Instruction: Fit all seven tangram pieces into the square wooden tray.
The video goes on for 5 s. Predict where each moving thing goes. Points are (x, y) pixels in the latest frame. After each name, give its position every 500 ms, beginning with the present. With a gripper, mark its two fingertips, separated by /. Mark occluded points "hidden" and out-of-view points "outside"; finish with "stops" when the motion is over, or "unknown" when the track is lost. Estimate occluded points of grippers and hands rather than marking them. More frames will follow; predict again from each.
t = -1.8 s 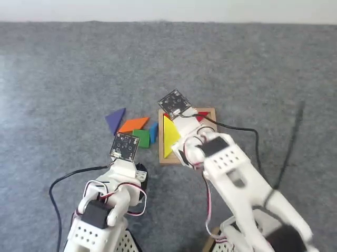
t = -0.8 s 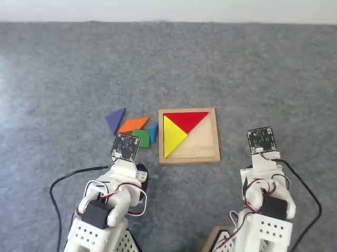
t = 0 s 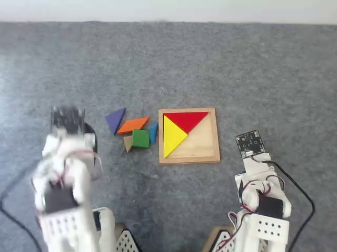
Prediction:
orange parallelogram piece: (133, 125) (133, 125) hidden hidden (130, 114) (130, 114) (131, 116) (132, 118) (133, 119) (134, 118) (130, 117)
left gripper: (71, 131)/(88, 128) (122, 114)/(139, 115) (122, 119)/(139, 122) (122, 125)/(139, 129) (127, 114)/(144, 119) (122, 113)/(139, 116) (124, 115)/(142, 118) (129, 118)/(146, 122) (129, 117)/(146, 122) (126, 121)/(143, 125) (119, 120)/(136, 123)

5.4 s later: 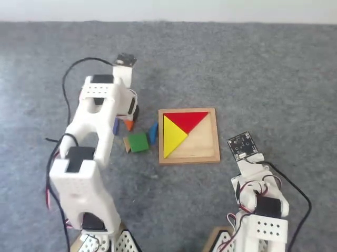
orange parallelogram piece: (130, 117) (131, 117) (132, 116) (133, 116) (131, 115) (127, 114) (127, 114) (131, 117) (135, 120) (139, 121) (143, 122)
left gripper: (118, 117)/(134, 120) (117, 114)/(134, 117) (116, 110)/(133, 112) (115, 105)/(131, 107) (119, 110)/(136, 113) (108, 109)/(125, 109) (111, 108)/(128, 108) (120, 110)/(136, 112) (126, 113)/(142, 116) (129, 116)/(145, 119) (132, 119)/(147, 122)

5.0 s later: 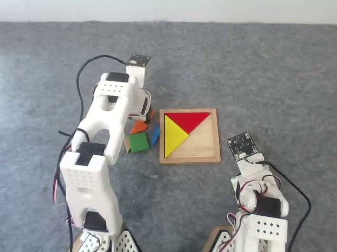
orange parallelogram piece: (143, 122) (142, 122) (141, 119) (187, 128) (203, 131) (203, 133) (202, 133) (202, 133) (202, 132) hidden hidden
left gripper: (132, 119)/(147, 122) (134, 120)/(148, 123) (135, 116)/(147, 120) (181, 124)/(193, 129) (197, 127)/(209, 132) (197, 122)/(210, 128) (194, 113)/(208, 120) (185, 127)/(197, 133) (177, 142)/(188, 148) (184, 140)/(193, 146) (191, 138)/(199, 144)

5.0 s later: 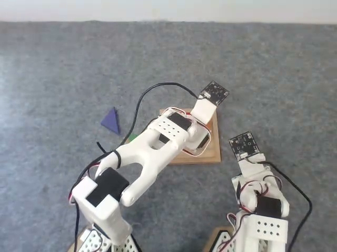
small brown triangle piece: (127, 144) (127, 144) (127, 144) (127, 144) (127, 144) (127, 144) (127, 144) (127, 144) (128, 145) (145, 152) hidden
green square piece: (138, 142) (138, 142) (138, 142) (138, 142) (138, 142) (138, 142) (138, 142) (138, 142) (139, 143) (149, 140) hidden
left gripper: (191, 138)/(199, 144) (194, 135)/(202, 142) (190, 138)/(198, 145) (189, 146)/(196, 153) (195, 144)/(203, 151) (198, 137)/(205, 143) (170, 131)/(180, 135) (124, 125)/(140, 127) (106, 137)/(123, 137) (122, 144)/(138, 146) (129, 146)/(144, 150)

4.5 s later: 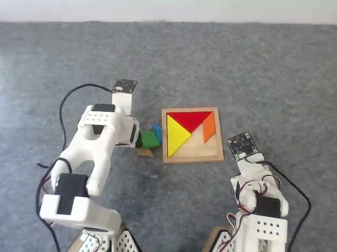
small brown triangle piece: (145, 152) hidden hidden (138, 151) (138, 151) (138, 151) (138, 153) hidden hidden hidden (199, 133)
green square piece: (149, 140) hidden hidden (144, 131) stops
left gripper: (122, 144)/(138, 146) (129, 146)/(144, 150) (131, 146)/(147, 151) (117, 132)/(132, 134) (124, 144)/(140, 147) (132, 156)/(148, 160) (133, 152)/(145, 155) (162, 138)/(173, 141) (185, 129)/(197, 132) (192, 131)/(203, 135) (184, 124)/(198, 128)

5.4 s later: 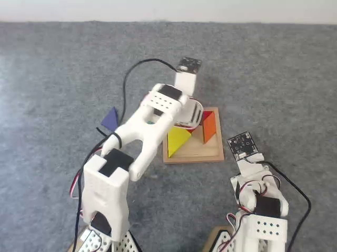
green square piece: (144, 130) (144, 131) (144, 131) (143, 131) (141, 128) (140, 127) (138, 126) (137, 127) hidden hidden hidden
left gripper: (181, 119)/(196, 123) (138, 125)/(157, 128) (131, 130)/(150, 133) (134, 131)/(153, 136) (130, 123)/(149, 127) (133, 122)/(151, 127) (131, 124)/(150, 130) (128, 125)/(146, 130) (147, 131)/(164, 139) (175, 139)/(191, 150) (187, 144)/(203, 156)

